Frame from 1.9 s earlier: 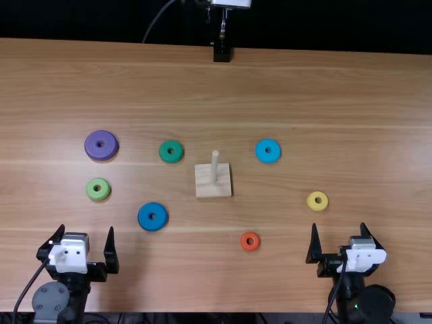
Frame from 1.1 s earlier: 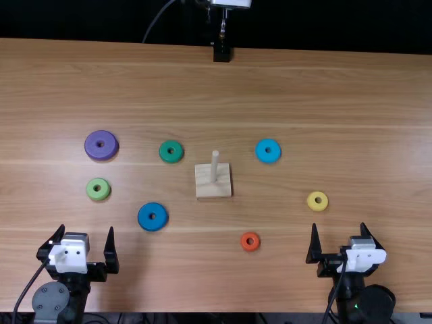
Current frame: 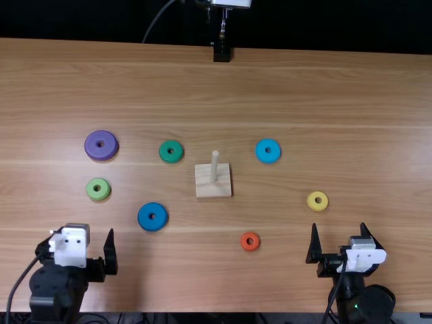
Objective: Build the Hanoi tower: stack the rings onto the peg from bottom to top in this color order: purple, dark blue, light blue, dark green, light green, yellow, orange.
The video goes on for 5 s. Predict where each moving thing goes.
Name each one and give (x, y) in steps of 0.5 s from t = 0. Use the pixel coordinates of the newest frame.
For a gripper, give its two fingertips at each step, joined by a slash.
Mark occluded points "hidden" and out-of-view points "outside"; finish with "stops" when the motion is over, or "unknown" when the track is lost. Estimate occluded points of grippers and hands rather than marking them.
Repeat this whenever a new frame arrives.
robot's left gripper: (65, 227)/(111, 229) (40, 162)/(93, 160) (66, 137)/(110, 136) (79, 144)/(119, 142) (79, 150)/(118, 149) (69, 150)/(109, 155) (74, 134)/(113, 139) (82, 138)/(120, 143) (84, 141)/(121, 147) (86, 144)/(123, 149) (89, 145)/(121, 149)

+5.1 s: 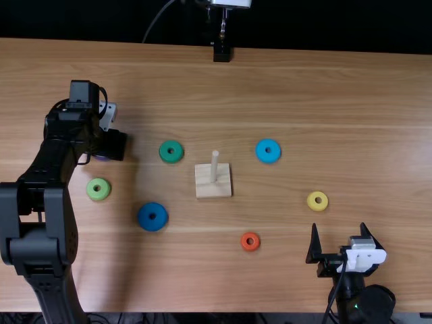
purple ring: (103, 146) (101, 148) hidden (181, 135) (208, 148) hidden hidden hidden hidden (213, 180) (214, 181)
robot's left gripper: (89, 145)/(120, 149) (81, 144)/(116, 150) (118, 146)/(156, 156) (161, 132)/(200, 143) (185, 144)/(223, 156) (189, 147)/(226, 158) (196, 147)/(233, 159) (199, 147)/(235, 158) (199, 150)/(235, 160) (192, 160)/(231, 172) (192, 162)/(233, 173)

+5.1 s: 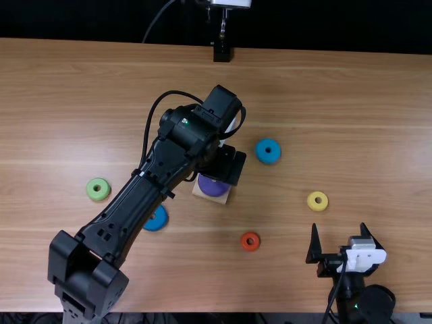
robot's left gripper: (191, 160)/(233, 171) (183, 113)/(228, 121) (128, 134)/(175, 137) (105, 201)/(149, 205) (125, 201)/(166, 209) (129, 203)/(168, 210) (129, 211)/(167, 219) (132, 215)/(171, 223) (142, 214)/(173, 221) (146, 213)/(174, 220) (139, 204)/(169, 210)

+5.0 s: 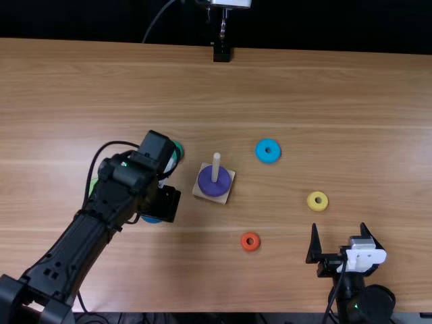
dark blue ring: (153, 209) (166, 161) (182, 155) (198, 152) (212, 150) (215, 152) (215, 153) (214, 170) (214, 178) stops
robot's left gripper: (139, 204)/(169, 210) (151, 154)/(184, 160) (174, 141)/(208, 150) (192, 144)/(224, 155) (198, 142)/(230, 153) (203, 146)/(234, 156) (203, 147)/(234, 157) (200, 148)/(235, 160) (195, 151)/(234, 165) (162, 106)/(209, 115) (64, 139)/(115, 136)

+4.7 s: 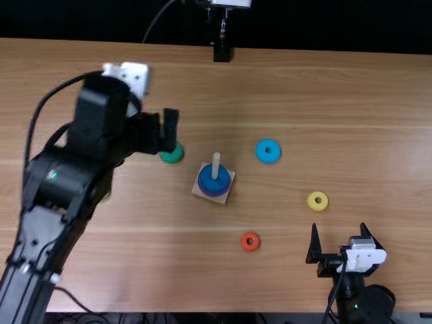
robot's left gripper: (121, 107)/(172, 112) (66, 185)/(115, 184) (76, 229)/(119, 228) (78, 231)/(120, 231) (76, 231)/(119, 230) (66, 230)/(110, 230) stops
robot's right gripper: (314, 224)/(360, 223) (314, 224)/(360, 223) (314, 224)/(360, 223) (314, 224)/(360, 223) (314, 224)/(360, 223) (314, 224)/(360, 223) (314, 224)/(360, 223) (314, 224)/(360, 223) (323, 215)/(373, 214) (331, 143)/(389, 136) (278, 111)/(321, 107)

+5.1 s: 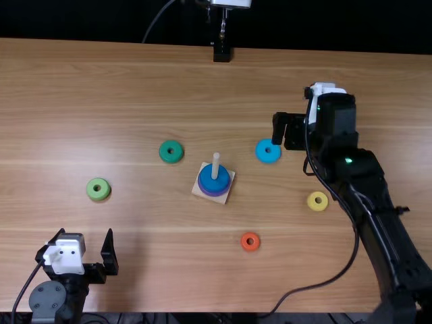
robot's right gripper: (273, 115)/(314, 115) (263, 134)/(301, 136) (252, 140)/(289, 139) (251, 141)/(288, 140) (252, 151)/(289, 150) (258, 150)/(282, 149) (251, 147)/(276, 145) (243, 144)/(272, 139) (212, 148)/(242, 139) (201, 160)/(230, 149) (200, 161)/(229, 149)

